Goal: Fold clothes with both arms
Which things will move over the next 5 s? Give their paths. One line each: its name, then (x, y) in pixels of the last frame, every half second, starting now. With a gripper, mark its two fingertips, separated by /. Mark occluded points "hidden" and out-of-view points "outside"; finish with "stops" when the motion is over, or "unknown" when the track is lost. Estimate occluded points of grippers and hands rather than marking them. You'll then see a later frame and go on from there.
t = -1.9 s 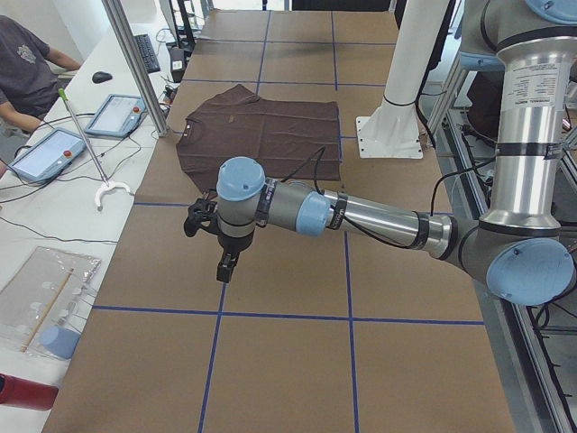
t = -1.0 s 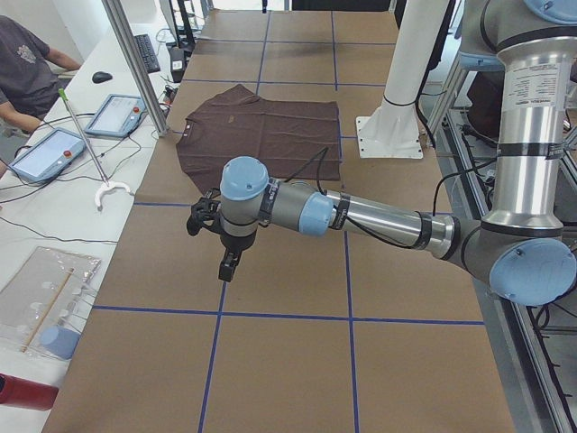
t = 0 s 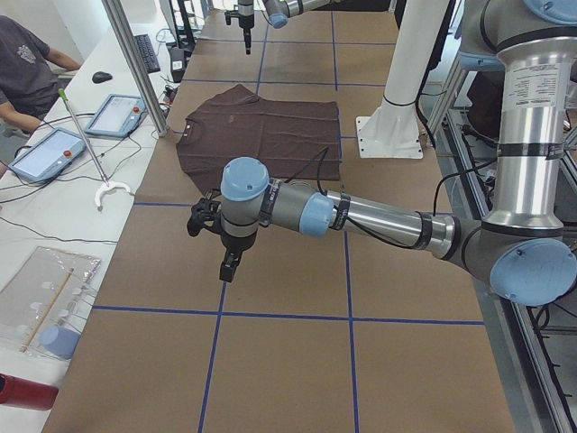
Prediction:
robot's left gripper: (228, 277)/(240, 247) (228, 276)/(240, 246) (228, 276)/(240, 246) (228, 275)/(240, 246) (228, 275)/(240, 245) (228, 272)/(240, 242) (227, 253)/(242, 226) (224, 205)/(233, 182) (213, 193)/(215, 174) (205, 198)/(206, 183) (207, 200)/(208, 187)
robot's right gripper: (251, 53)/(249, 45) (240, 75)/(243, 67) (239, 87)/(244, 81) (239, 89)/(242, 86) (236, 89)/(236, 89) (227, 105)/(227, 105) (222, 111)/(224, 109) (225, 86)/(234, 81) (232, 58)/(240, 54) (235, 55)/(242, 51) (236, 55)/(243, 51)

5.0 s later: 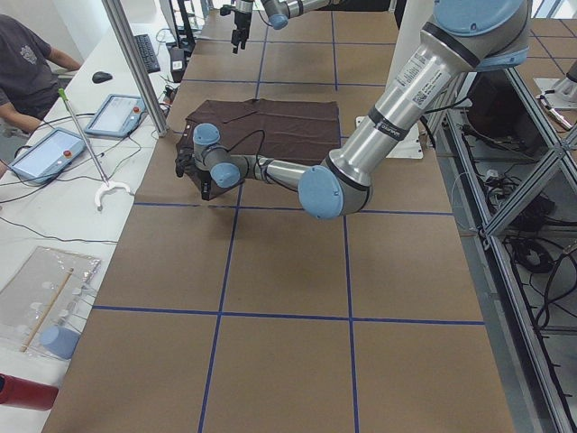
robot's left gripper: (206, 200)/(208, 186) (207, 202)/(208, 190) (208, 201)/(209, 193) (209, 200)/(209, 194) (207, 180)/(207, 180) (220, 151)/(220, 151) (229, 137)/(227, 129) (259, 135)/(257, 121) (269, 136)/(268, 123) stops
robot's right gripper: (236, 55)/(243, 51) (236, 55)/(243, 51) (237, 55)/(244, 51) (237, 54)/(244, 51) (237, 54)/(244, 51) (237, 54)/(244, 51) (242, 63)/(250, 59) (277, 85)/(287, 83) (313, 105)/(323, 100) (326, 106)/(333, 101) (333, 105)/(339, 100)

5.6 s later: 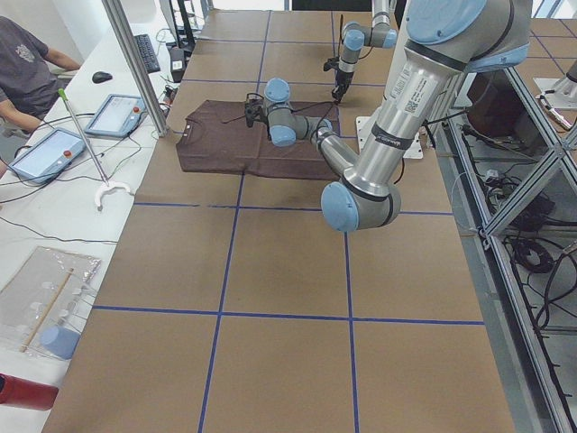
dark brown T-shirt: (260, 139) (260, 139) (260, 139) (260, 139) (260, 139) (259, 139) (257, 139) (255, 139) (252, 139) (243, 139) (237, 139)
robot's left gripper: (269, 138)/(268, 125) (282, 148)/(280, 133) (325, 170)/(321, 156) (337, 179)/(333, 167) (338, 181)/(334, 170) (336, 175)/(336, 175) (345, 158)/(345, 158) (337, 148)/(337, 147) (279, 148)/(279, 147) (236, 160)/(235, 160) (216, 167)/(216, 167)
robot's right gripper: (337, 104)/(338, 104) (335, 102)/(335, 102) (333, 99)/(333, 99) (333, 98)/(333, 98) (333, 98)/(333, 98) (333, 98)/(333, 98) (338, 93)/(338, 93) (333, 87)/(333, 87) (290, 90)/(290, 90) (251, 90)/(251, 90) (231, 93)/(231, 93)

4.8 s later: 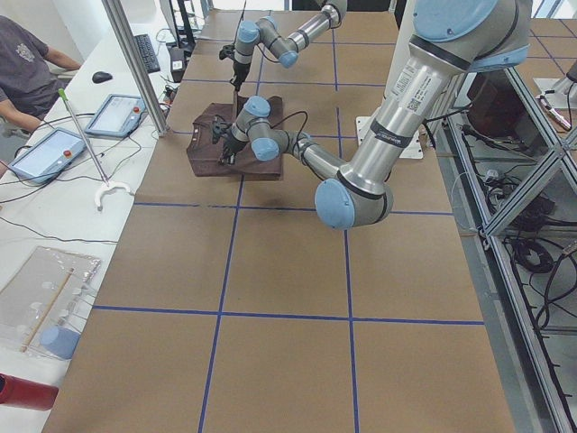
dark brown T-shirt: (237, 139) (236, 139) (235, 140) (234, 140) (234, 140) (234, 140) (234, 140) (234, 140) (264, 130) (299, 118) (299, 118)
robot's left gripper: (220, 164)/(220, 164) (213, 170)/(213, 170) (212, 175)/(212, 169) (215, 170)/(215, 157) (218, 167)/(217, 154) (218, 169)/(218, 155) (218, 169)/(218, 156) (218, 168)/(218, 155) (219, 163)/(218, 149) (236, 147)/(235, 132) (277, 144)/(274, 128)
robot's right gripper: (237, 92)/(237, 92) (226, 94)/(226, 94) (223, 94)/(224, 93) (231, 96)/(237, 91) (264, 101)/(272, 96) (273, 103)/(282, 98) (271, 105)/(277, 101) (273, 103)/(273, 103) (295, 94)/(295, 94) (347, 88)/(347, 88) (329, 83)/(335, 78)

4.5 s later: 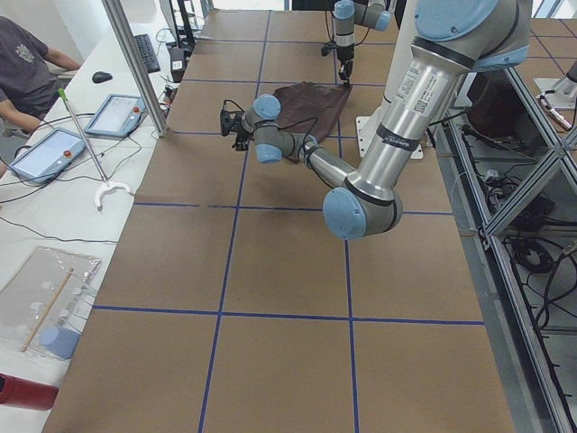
dark brown T-shirt: (302, 117) (299, 118) (297, 119) (297, 119) (296, 119) (296, 119) (293, 121) (281, 127) (265, 135) stops
robot's left gripper: (239, 146)/(238, 131) (280, 144)/(277, 128) (306, 156)/(300, 143) (308, 158)/(303, 146) (302, 161)/(298, 151) (295, 159)/(293, 155) (284, 157)/(284, 157) (236, 153)/(236, 153) (204, 149)/(203, 148) (210, 143)/(209, 131) (213, 143)/(211, 131)
robot's right gripper: (349, 88)/(349, 88) (325, 82)/(332, 77) (285, 76)/(295, 71) (280, 76)/(289, 70) (280, 76)/(289, 71) (280, 77)/(289, 71) (277, 77)/(287, 71) (275, 77)/(283, 72) (272, 88)/(281, 84) (294, 113)/(305, 108) (309, 123)/(317, 118)

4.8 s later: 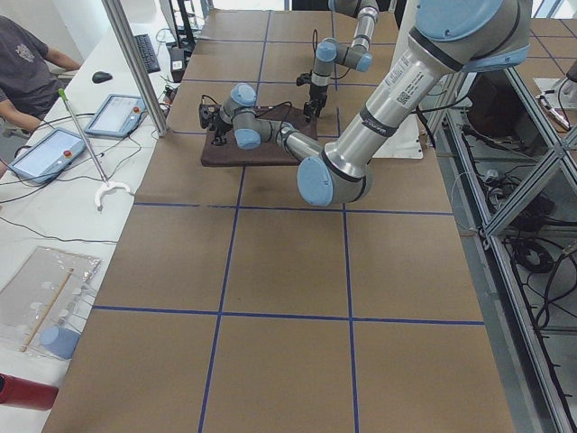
dark brown T-shirt: (261, 137) (261, 137) (261, 137) (261, 137) (261, 136) (262, 136) (263, 135) (263, 135) (263, 135) (268, 134) (278, 132)
robot's left gripper: (213, 143)/(211, 131) (213, 143)/(212, 131) (214, 143)/(212, 130) (214, 144)/(212, 131) (219, 143)/(217, 131) (266, 141)/(262, 128) (312, 154)/(306, 141) (322, 160)/(317, 149) (323, 163)/(317, 152) (322, 162)/(318, 153) (321, 148)/(321, 147)
robot's right gripper: (307, 122)/(317, 117) (309, 122)/(316, 118) (309, 119)/(316, 115) (313, 118)/(313, 118) (312, 116)/(312, 116) (314, 110)/(314, 110) stops

